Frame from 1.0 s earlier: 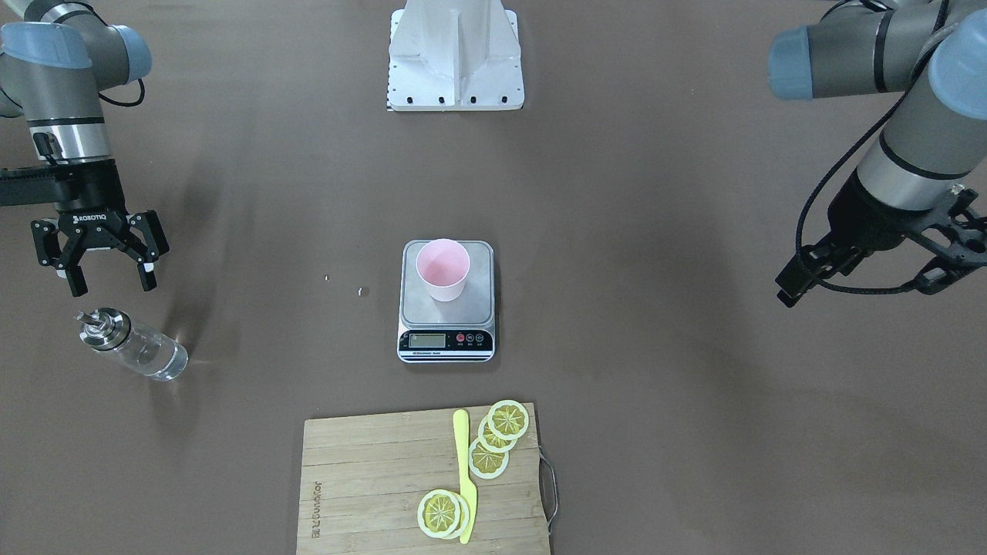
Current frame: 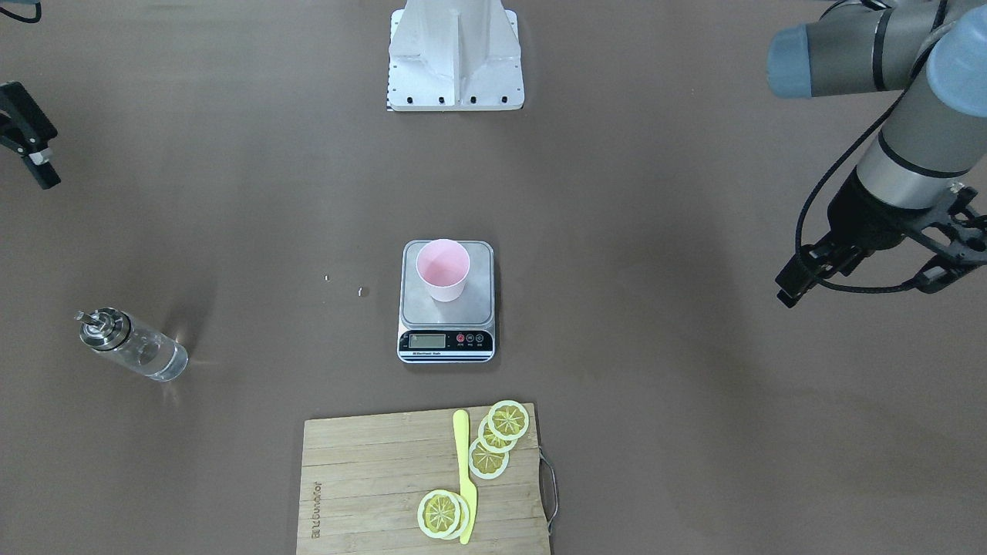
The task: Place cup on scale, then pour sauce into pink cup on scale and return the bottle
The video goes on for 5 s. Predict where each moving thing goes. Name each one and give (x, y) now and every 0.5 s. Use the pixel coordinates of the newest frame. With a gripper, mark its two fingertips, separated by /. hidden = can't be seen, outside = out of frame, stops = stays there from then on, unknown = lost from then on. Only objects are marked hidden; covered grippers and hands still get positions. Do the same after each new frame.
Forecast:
robot's left gripper: (833, 268)/(783, 296) (831, 271)/(778, 297) (977, 297)/(906, 313) outside outside outside outside stops
robot's right gripper: (49, 187)/outside outside outside outside outside outside outside outside outside stops

